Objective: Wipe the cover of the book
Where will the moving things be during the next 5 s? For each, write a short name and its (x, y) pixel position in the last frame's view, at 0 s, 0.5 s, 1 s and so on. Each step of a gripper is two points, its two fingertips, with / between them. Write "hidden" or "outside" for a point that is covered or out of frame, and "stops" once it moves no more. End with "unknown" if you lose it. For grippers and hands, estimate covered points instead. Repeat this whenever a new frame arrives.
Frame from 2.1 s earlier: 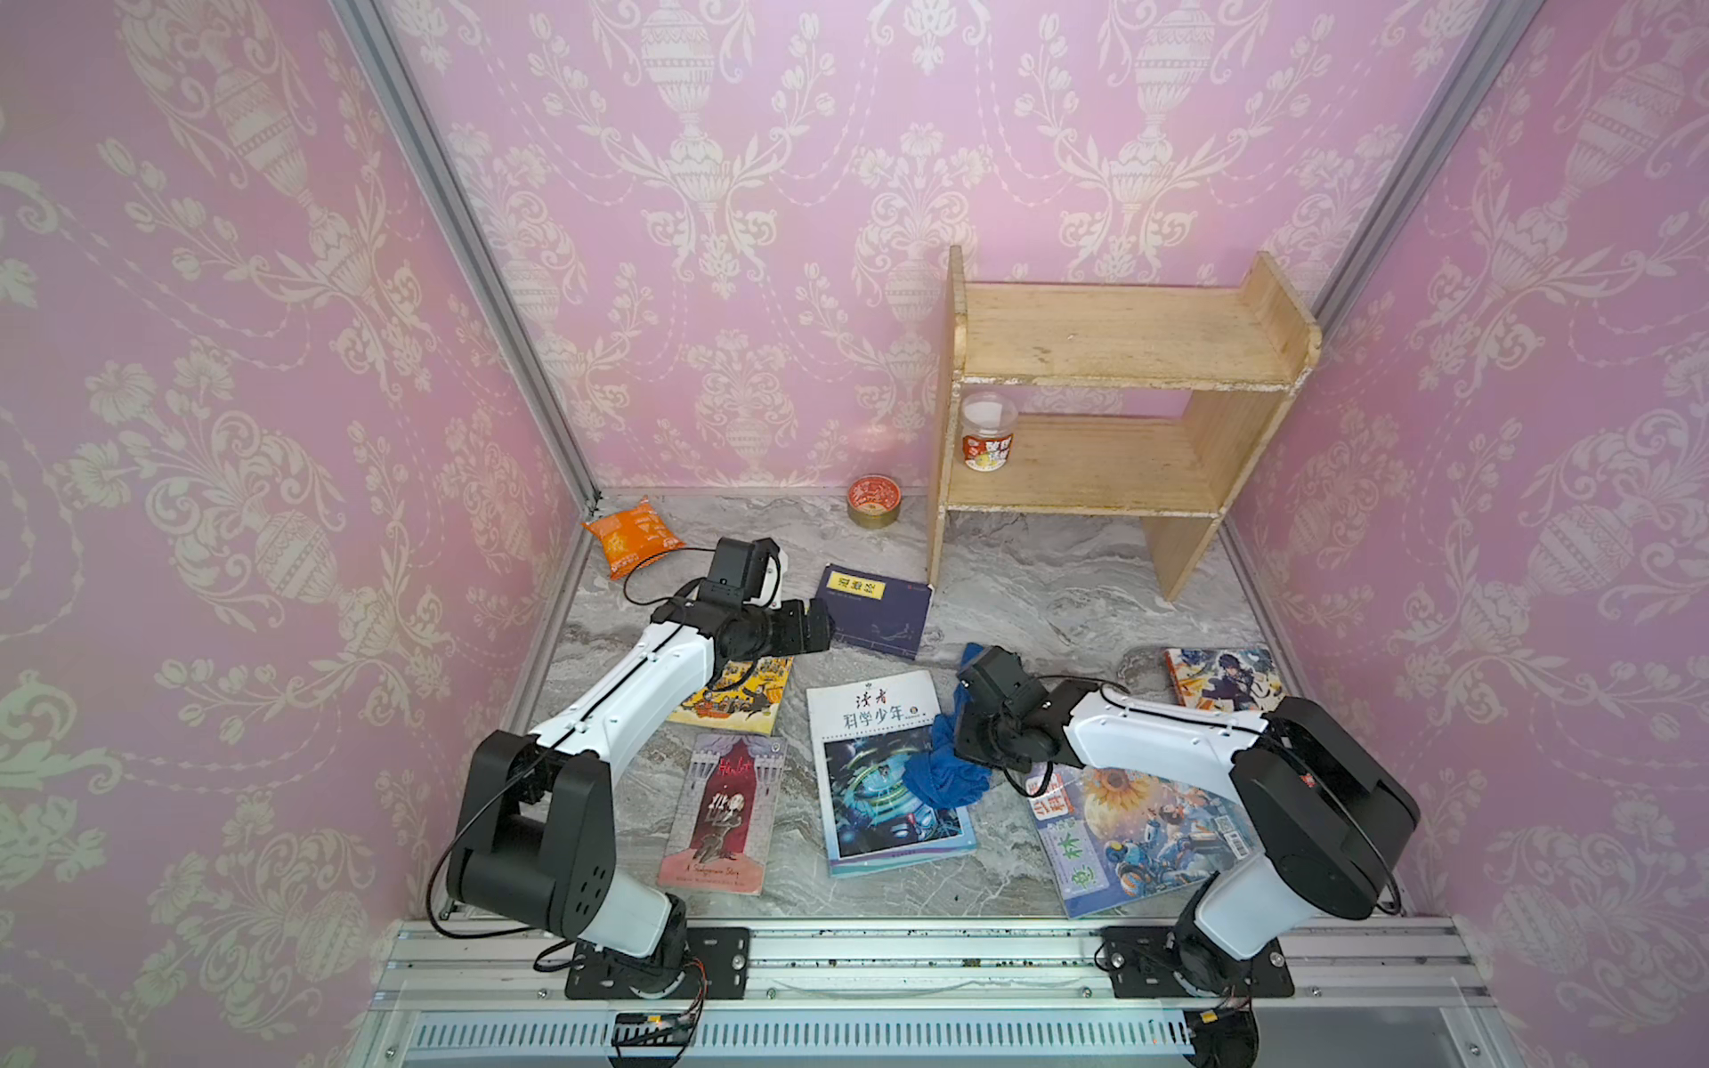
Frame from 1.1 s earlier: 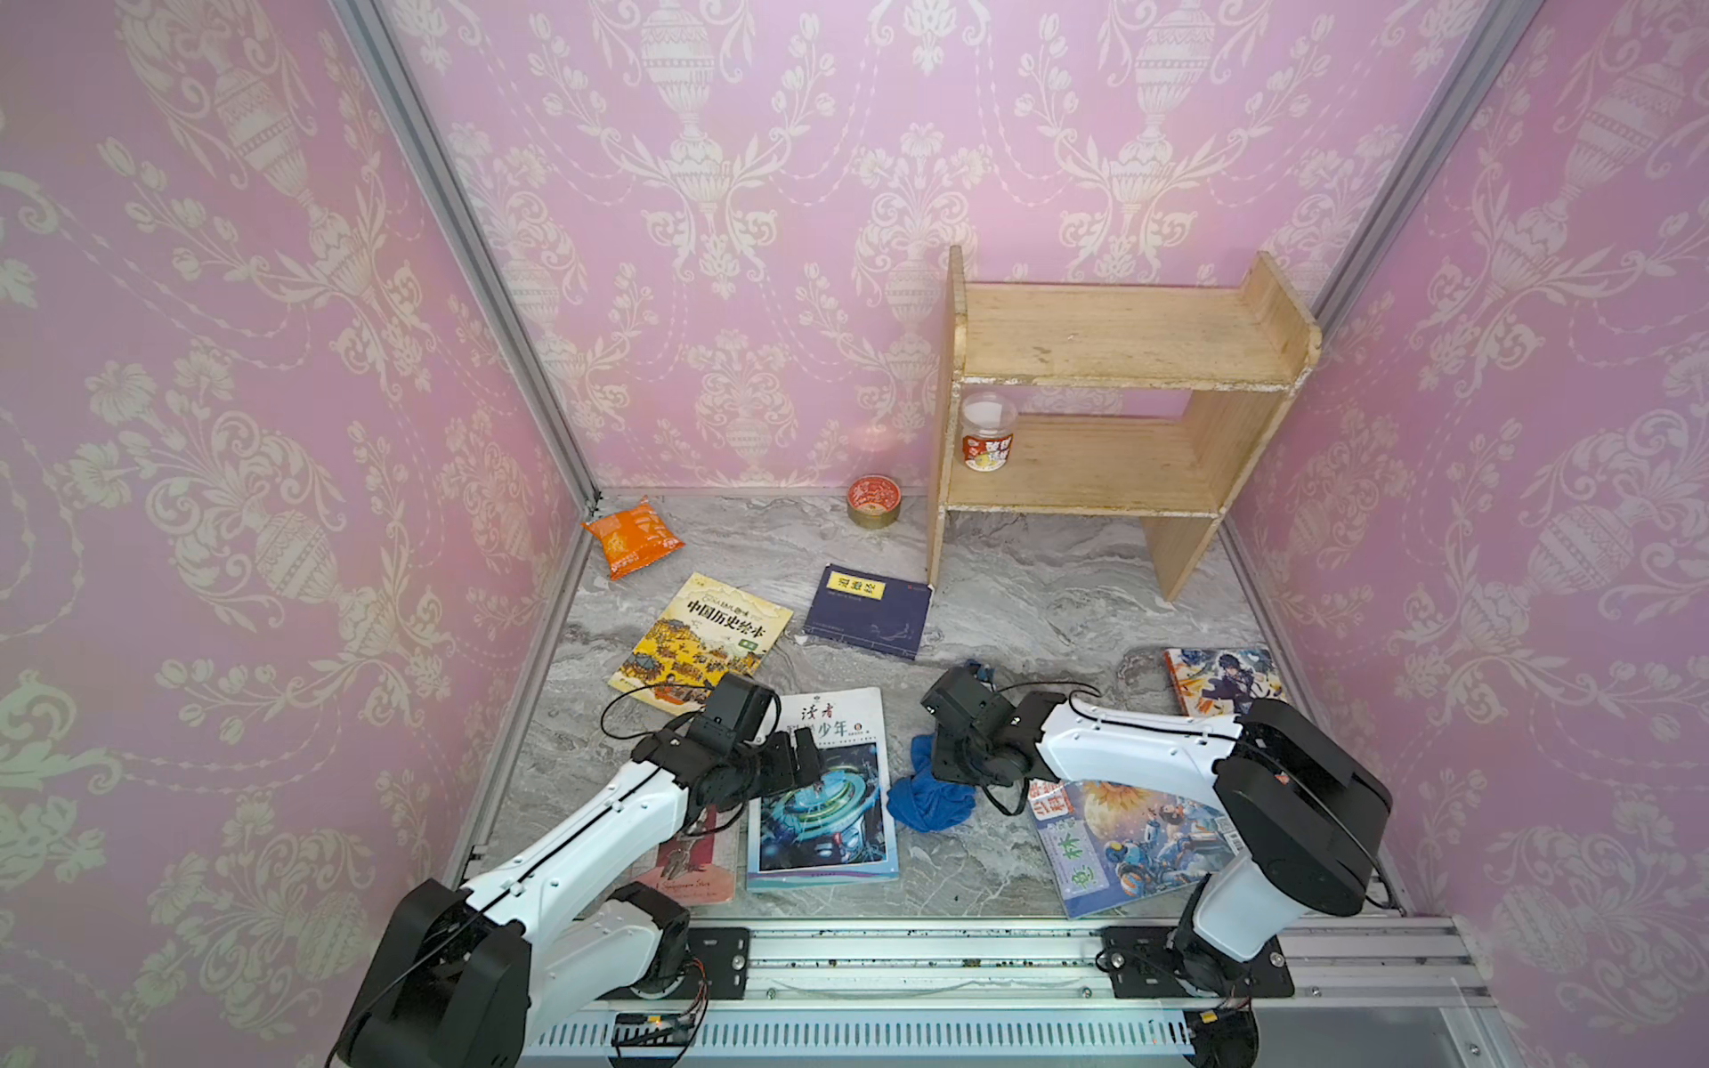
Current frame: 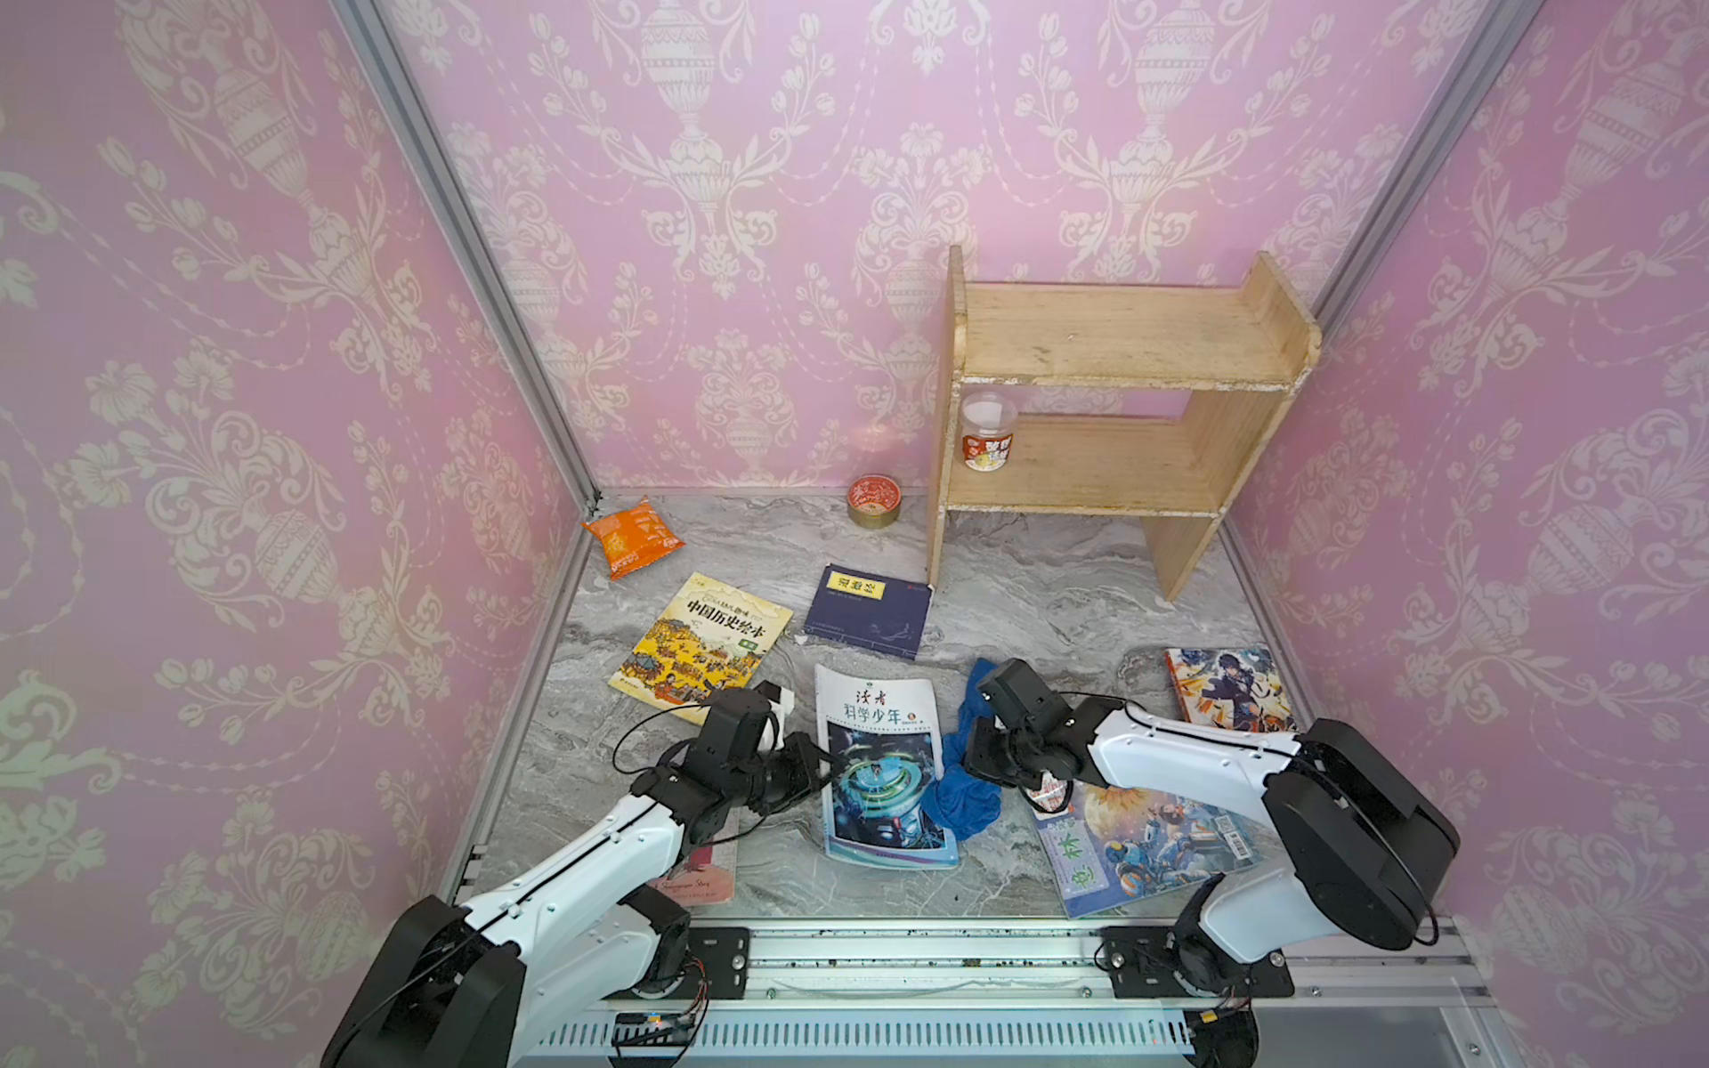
blue cloth: (969, 766) (919, 705) (929, 753) (935, 846) (908, 826) (881, 806) (872, 766) (875, 734) (925, 734) (926, 721) (897, 742)
robot's left gripper: (837, 771)/(843, 767) (844, 780)/(847, 779) (846, 778)/(849, 777) (846, 777)/(849, 776) (851, 775)/(853, 773) (854, 778)/(856, 777) (858, 775)/(861, 774) (854, 784)/(856, 783) (841, 758)/(866, 745) (861, 690)/(863, 689) (865, 700)/(867, 699)
robot's right gripper: (964, 761)/(970, 764) (921, 675)/(928, 676) (927, 755)/(934, 755) (934, 854)/(941, 853) (940, 751)/(948, 752) (881, 806)/(887, 805) (880, 702)/(885, 703) (891, 770)/(896, 771) (938, 744)/(944, 746) (937, 730)/(943, 731) (890, 764)/(896, 764)

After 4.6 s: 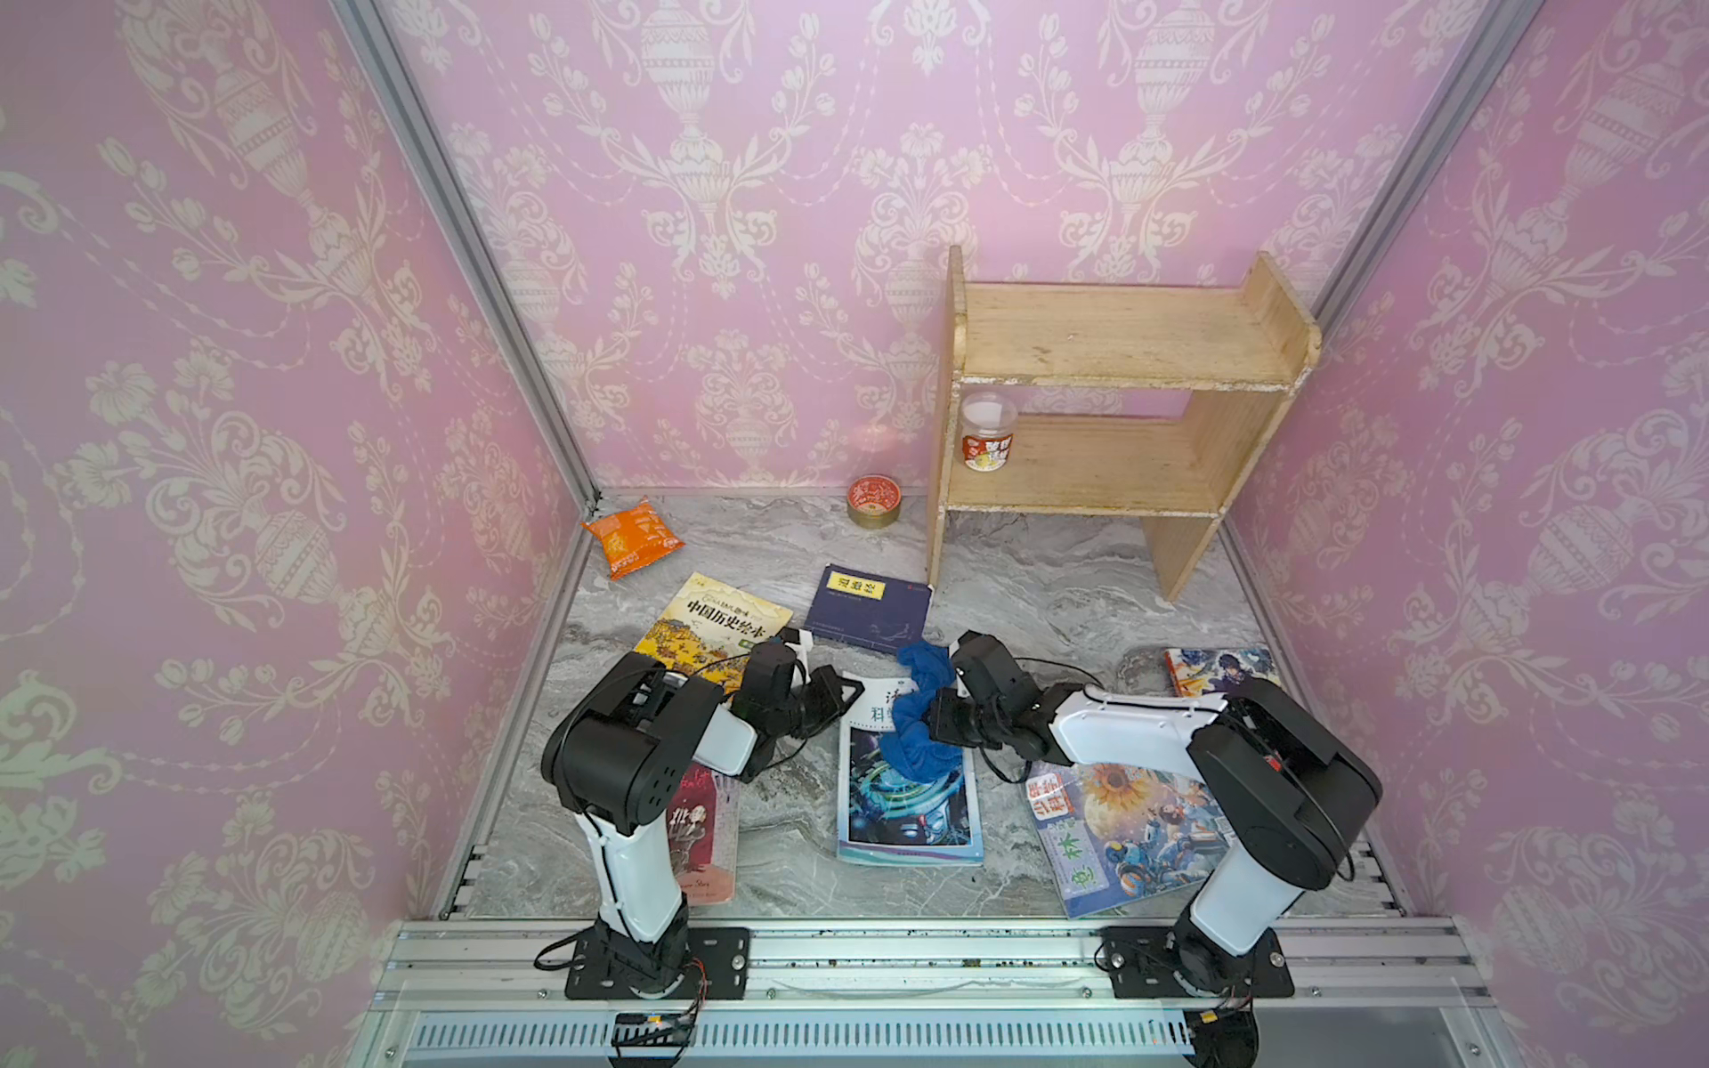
blue cloth: (924, 718) (891, 748) (857, 777) (899, 786) (867, 825) (918, 808) (907, 836) (941, 800) (932, 782) (913, 769) (993, 748)
white magazine with blue swirl: (905, 766) (904, 776) (903, 785) (909, 792) (904, 796) (909, 787) (901, 782) (896, 769) (894, 767) (894, 768) (924, 721)
robot's left gripper: (861, 690)/(863, 689) (865, 700)/(867, 699) (863, 706)/(865, 704) (867, 706)/(869, 705) (860, 709)/(863, 707) (862, 703)/(864, 702) (855, 699)/(857, 698) (857, 689)/(859, 688) (847, 748)/(865, 735) (847, 768)/(849, 766) (863, 754)/(866, 753)
robot's right gripper: (924, 721)/(930, 722) (921, 755)/(927, 756) (850, 784)/(856, 783) (922, 757)/(928, 758) (872, 843)/(877, 841) (881, 804)/(888, 803) (938, 833)/(944, 833) (959, 802)/(966, 802) (939, 771)/(946, 773) (920, 767)/(927, 767) (929, 822)/(935, 821)

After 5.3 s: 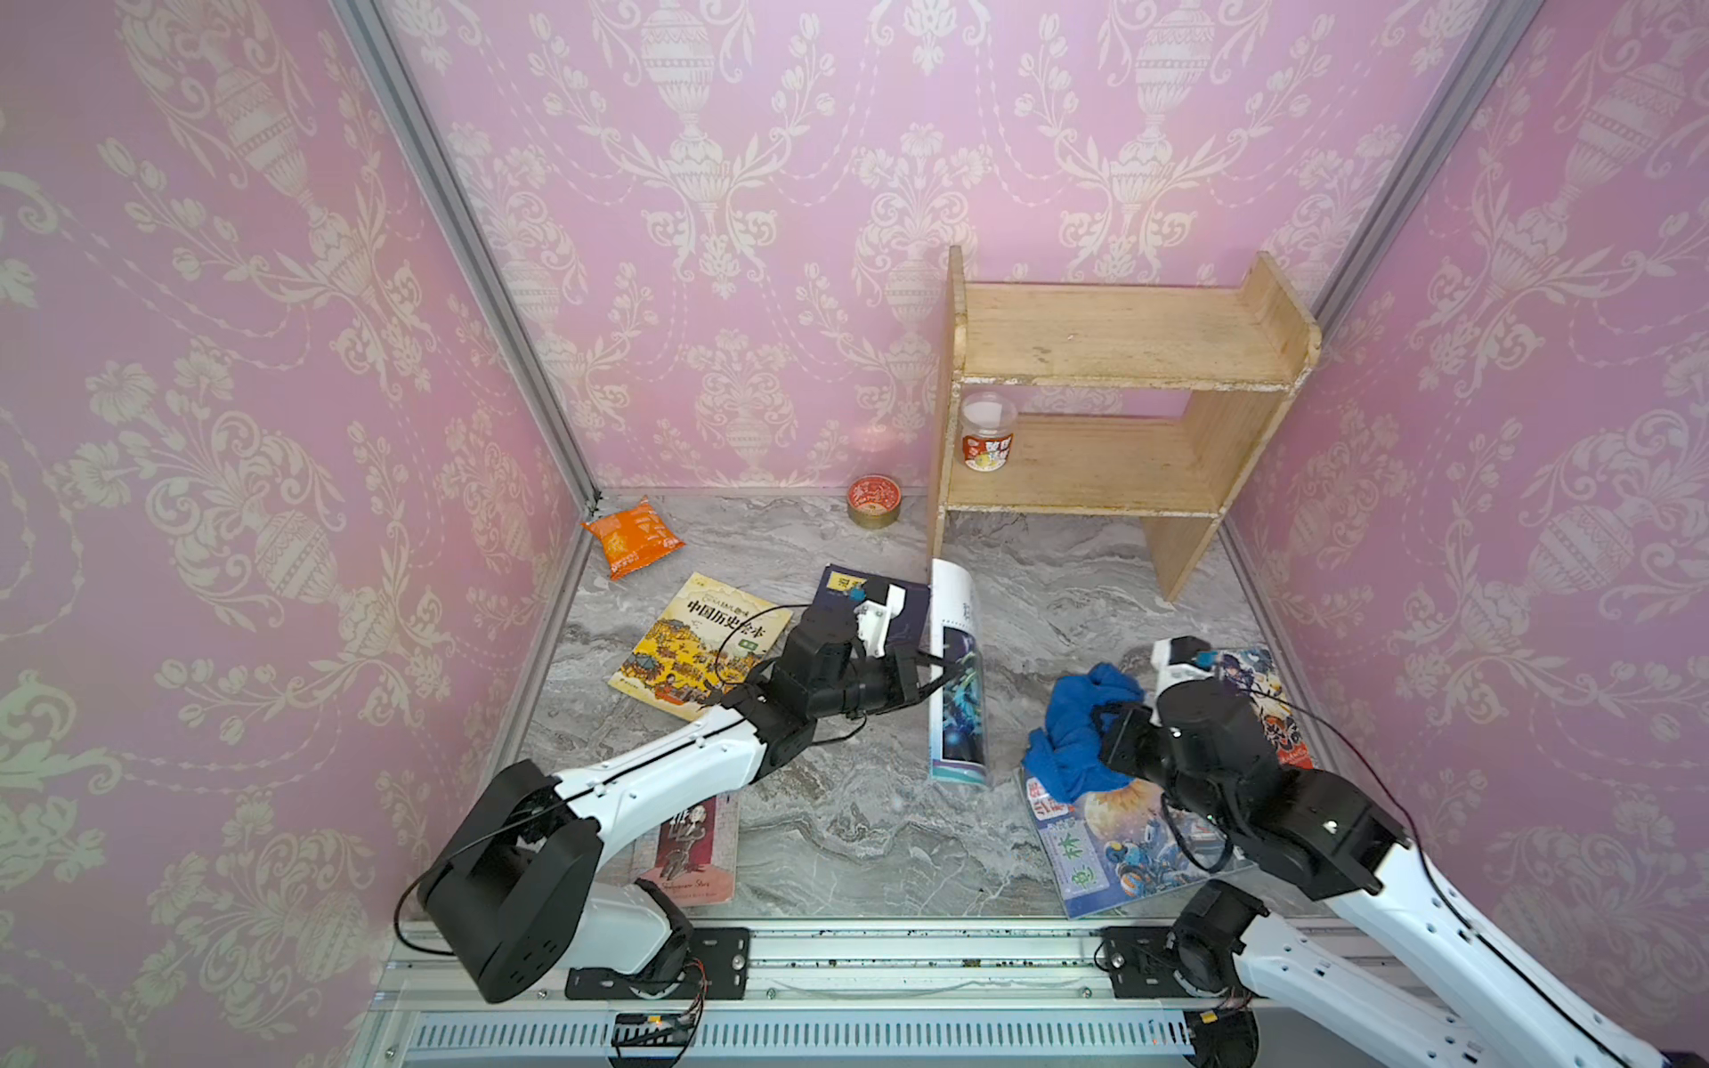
blue cloth: (1081, 732) (1196, 641) (1191, 667) (1184, 684) (1181, 711) (1188, 764) (1197, 795) (1188, 792) (1180, 788) (1175, 782) (1162, 782)
white magazine with blue swirl: (953, 673) (1210, 646) (1287, 684) (1255, 689) stops
sunflower cover magazine: (1138, 822) (1138, 822) (1138, 822) (1138, 822) (1138, 822) (1138, 823) (1140, 825) (1140, 825) (1148, 825) (1143, 812) (1036, 761)
robot's left gripper: (954, 670)/(956, 669) (1167, 637)/(1169, 636) (1251, 675)/(1253, 674) (1205, 676)/(1207, 675) (1180, 701)/(1217, 683) (1085, 748)/(1138, 730) (1035, 771)/(1096, 778) (990, 813)/(1044, 822) (1039, 815)/(1045, 814) (1034, 790)/(1036, 789) (940, 741)/(945, 740)
robot's right gripper: (1094, 710)/(1101, 712) (1211, 616)/(1219, 621) (1209, 643)/(1217, 648) (1192, 668)/(1199, 673) (1207, 692)/(1213, 698) (1224, 755)/(1229, 763) (1229, 777)/(1234, 785) (1217, 781)/(1222, 789) (1208, 775)/(1213, 782) (1205, 770)/(1210, 777) (1184, 764)/(1190, 770)

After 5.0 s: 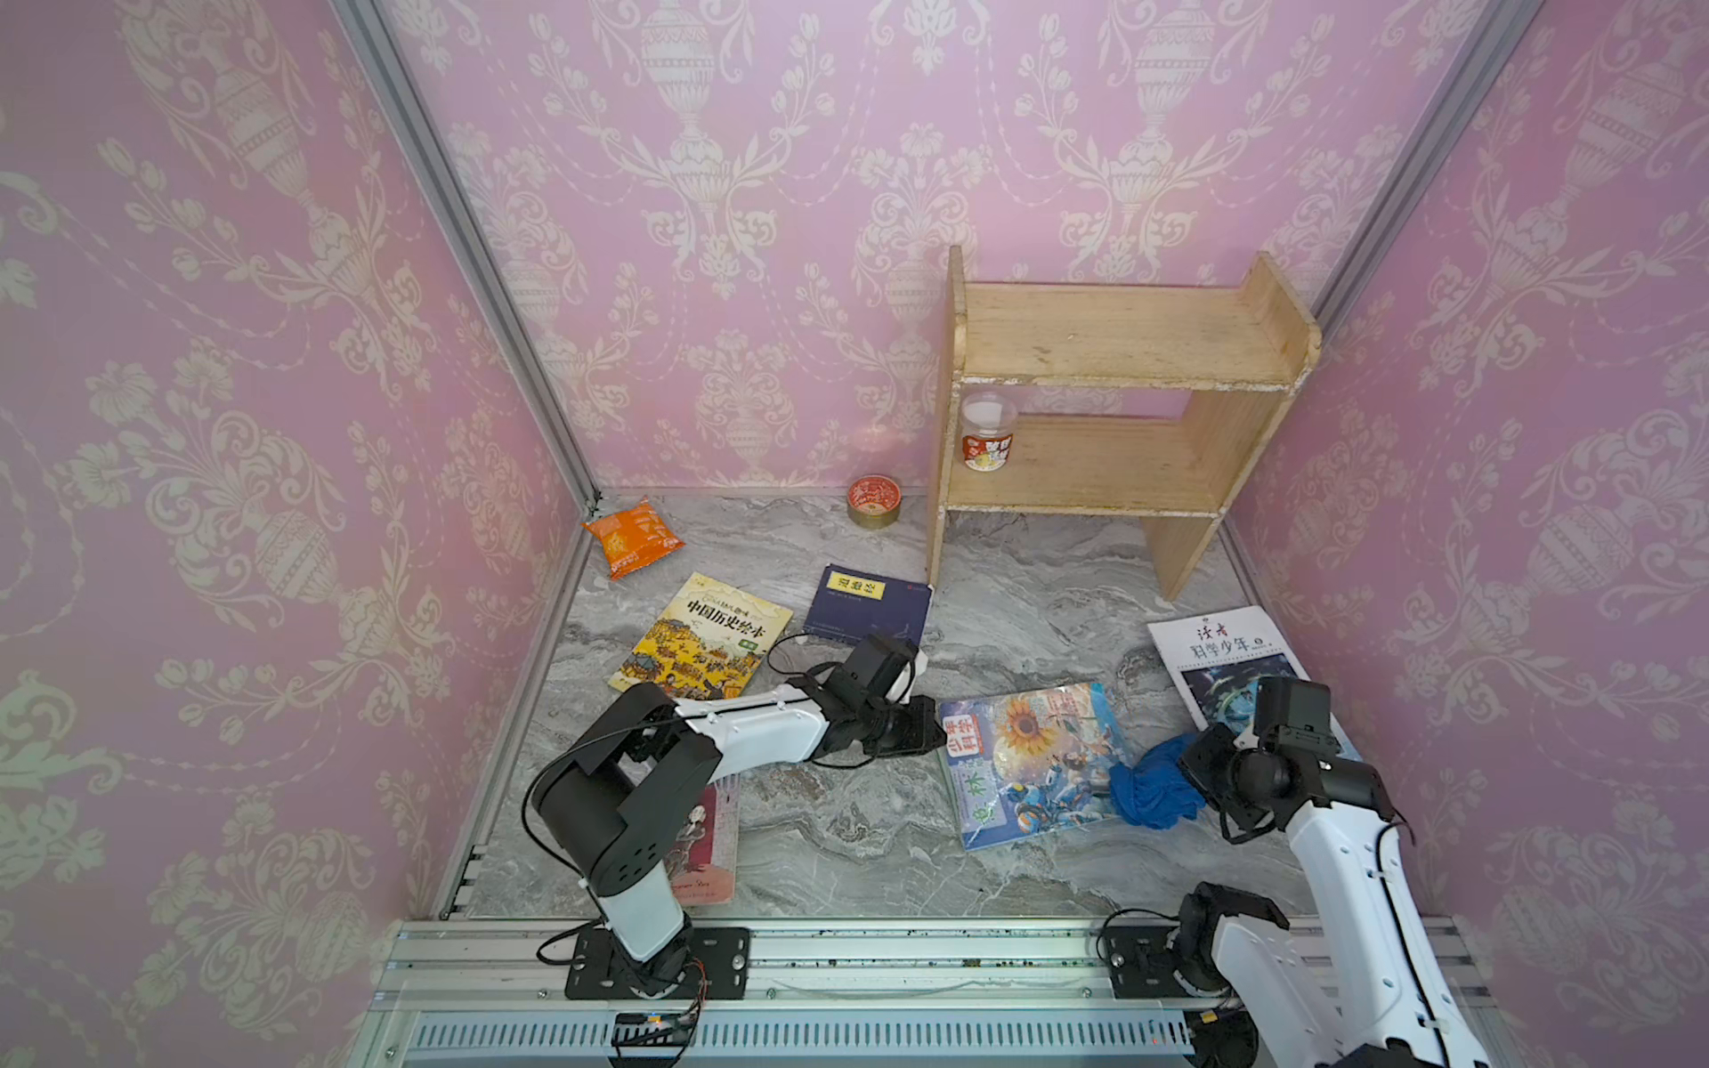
blue cloth: (1162, 782) (1115, 758) (1068, 733) (1029, 729) (1031, 776) (1065, 711) (1073, 729) (1082, 747) stops
sunflower cover magazine: (1036, 761) (1026, 758) (1017, 755) (1006, 753) (995, 753) (999, 754) (989, 761) (978, 768) stops
robot's left gripper: (940, 741)/(945, 740) (929, 749)/(985, 758) (966, 860)/(1019, 881) (942, 829)/(993, 839) (888, 773)/(942, 770) (891, 778)/(941, 769) (881, 740)/(930, 726) (869, 728)/(918, 713) (865, 736)/(913, 722) stops
robot's right gripper: (1184, 764)/(1190, 770) (1134, 697)/(1141, 700) (1052, 660)/(1059, 661) (1042, 705)/(1049, 705) (1030, 779)/(1037, 781) (1053, 691)/(1060, 692) (1041, 761)/(1049, 762) (1105, 687)/(1114, 689) (1088, 730)/(1148, 737) (1066, 706)/(1137, 683) (1057, 746)/(1106, 699)

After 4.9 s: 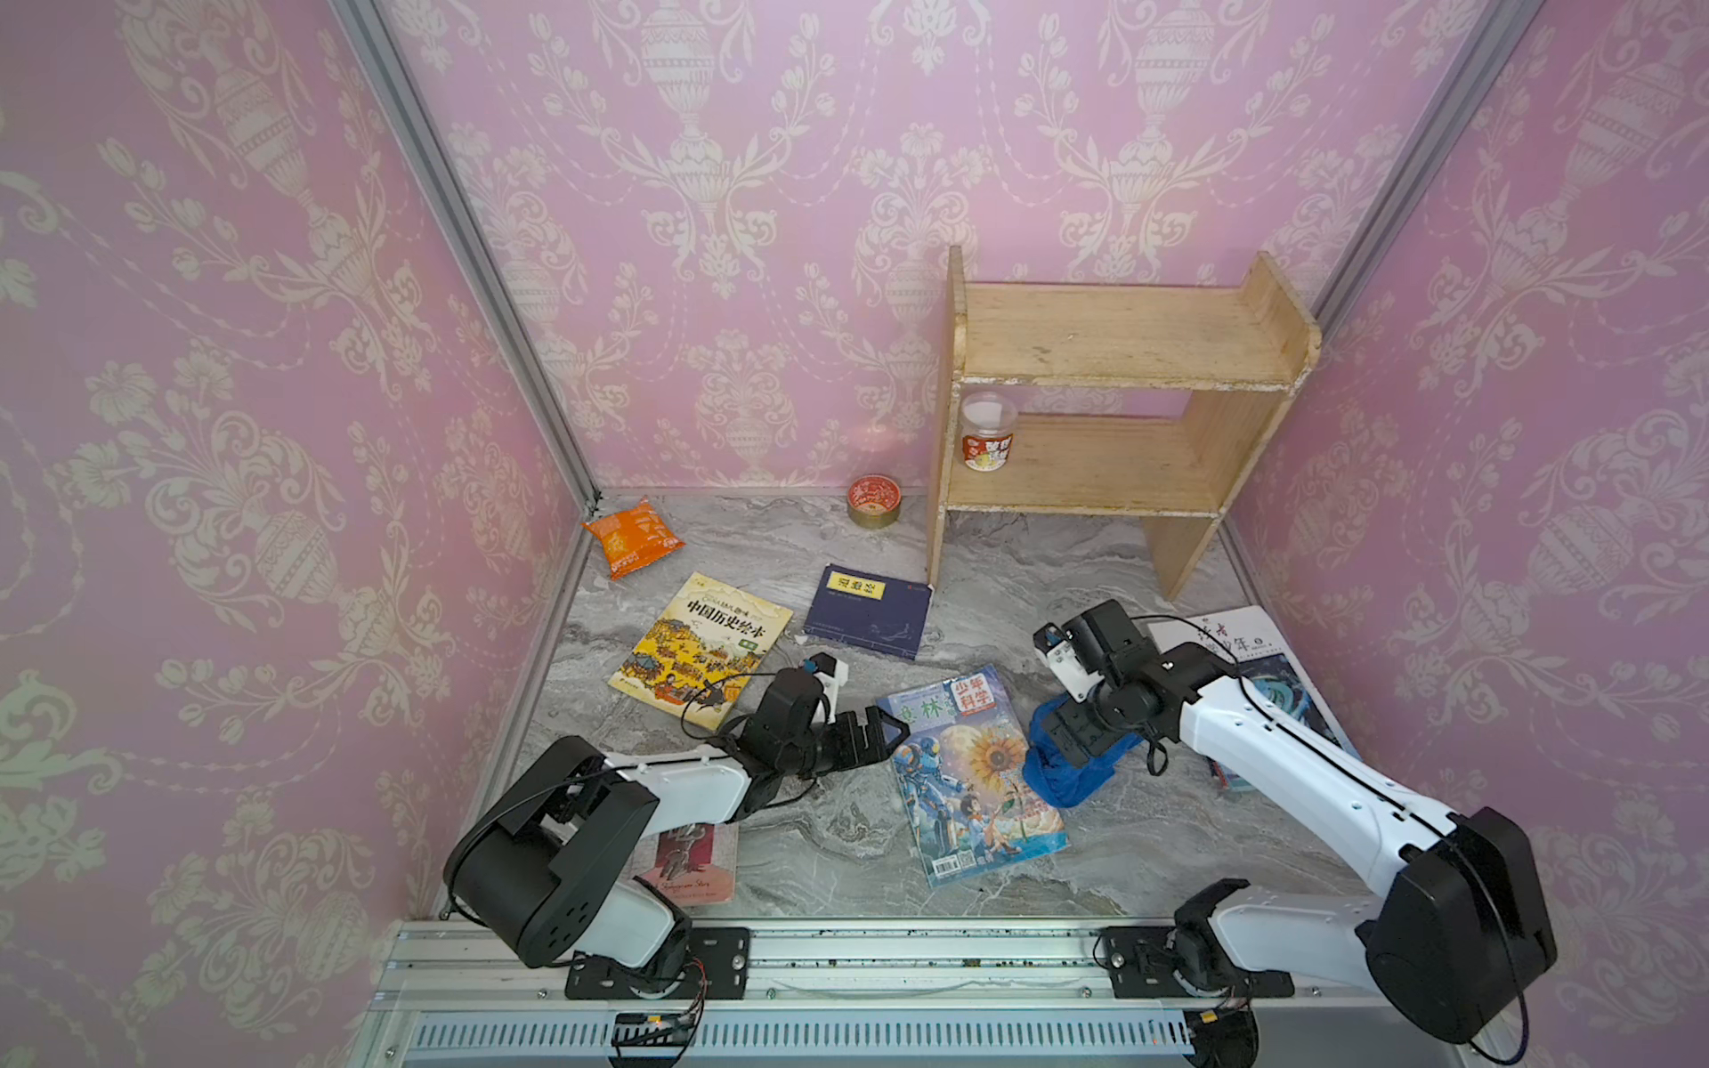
blue cloth: (1076, 748) (1085, 742) (1081, 732) (1037, 749) (994, 765) (981, 759) (975, 753) (956, 740) (943, 713) (892, 700) (953, 700)
robot's left gripper: (861, 746)/(907, 733) (857, 753)/(903, 739) (848, 767)/(895, 751) (861, 782)/(909, 769) (882, 780)/(926, 765) (895, 758)/(938, 742) (910, 795)/(924, 788) (914, 796)/(917, 795) (903, 793)/(907, 792) stops
robot's right gripper: (1058, 736)/(1111, 691) (1051, 754)/(1095, 710) (1084, 715)/(1088, 712) (1032, 669)/(1039, 665) (992, 756)/(999, 754) (986, 759)/(993, 759) (984, 757)/(991, 758) (963, 741)/(970, 742) (952, 713)/(959, 714) (897, 695)/(904, 696) (960, 700)/(966, 702)

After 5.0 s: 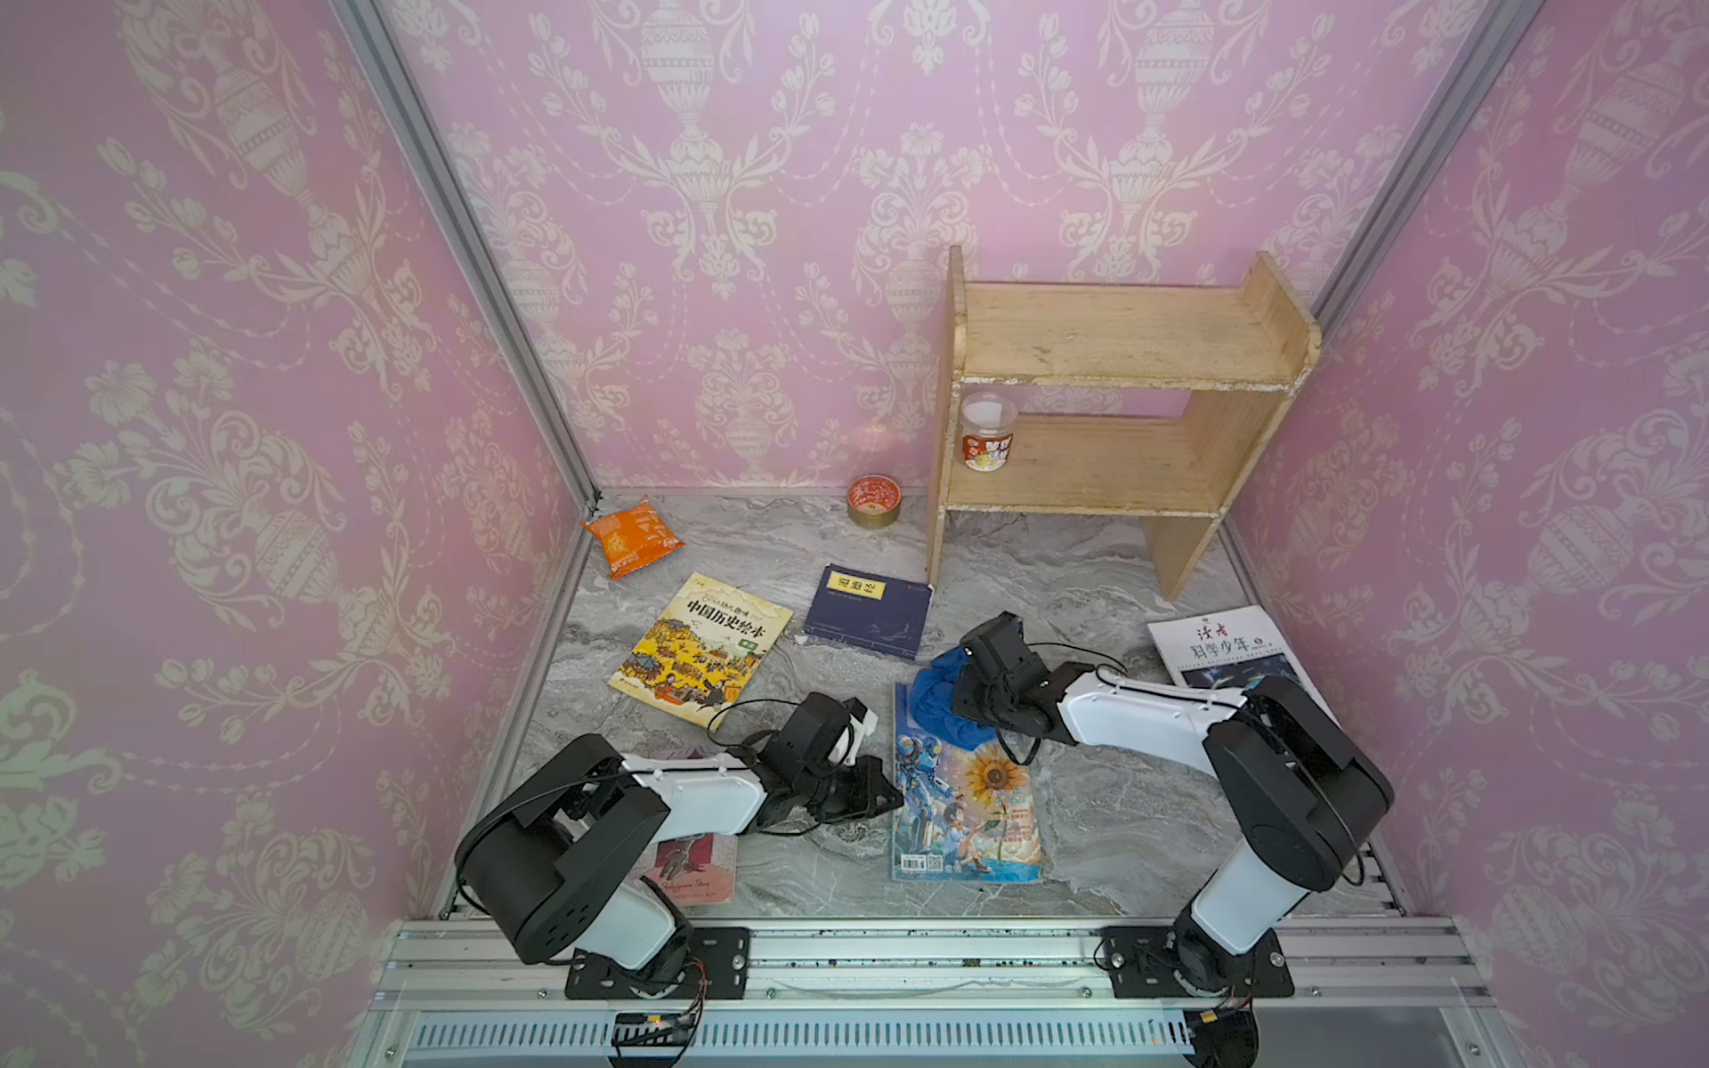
blue cloth: (953, 700) (898, 700) (901, 703) (916, 709) (931, 719) (968, 725) (931, 732) (976, 739) (946, 748) (989, 751) (1004, 745)
robot's left gripper: (898, 804)/(901, 803) (894, 805)/(897, 804) (893, 801)/(896, 800) (892, 801)/(895, 800) (893, 800)/(896, 799) (892, 798)/(895, 797) (891, 798)/(895, 797) (891, 795)/(895, 794) (892, 796)/(895, 795) (882, 752)/(903, 742) (908, 707)/(911, 705)
robot's right gripper: (960, 700)/(966, 702) (926, 700)/(932, 702) (964, 703)/(971, 706) (954, 722)/(961, 724) (937, 735)/(944, 735) (992, 744)/(999, 747) (897, 752)/(904, 752) (1004, 764)/(1011, 767) (917, 778)/(924, 779) (1001, 783)/(1008, 786) (1017, 768)/(1024, 771)

